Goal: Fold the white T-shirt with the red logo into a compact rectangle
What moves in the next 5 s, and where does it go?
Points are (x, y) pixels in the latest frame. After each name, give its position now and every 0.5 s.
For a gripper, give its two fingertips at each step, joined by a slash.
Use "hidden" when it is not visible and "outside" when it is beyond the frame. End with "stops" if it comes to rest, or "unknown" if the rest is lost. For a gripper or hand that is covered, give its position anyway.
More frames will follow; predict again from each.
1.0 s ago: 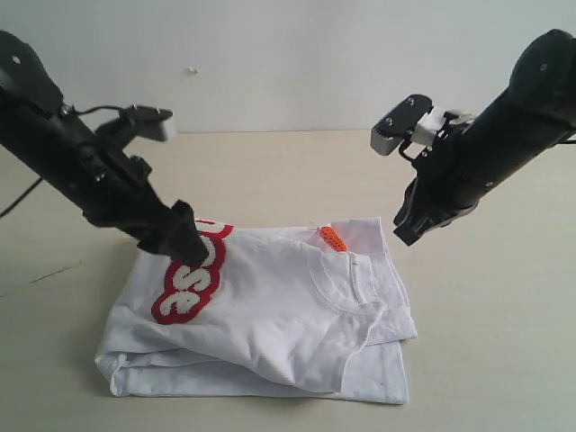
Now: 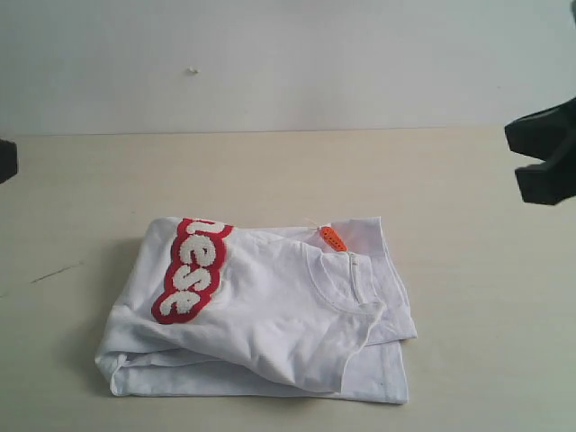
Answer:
robot's left gripper: outside/(19, 159) outside outside outside outside outside outside outside outside stops
robot's right gripper: (509, 136)/(509, 136) (564, 202)/(564, 202) outside outside outside outside outside outside outside outside outside

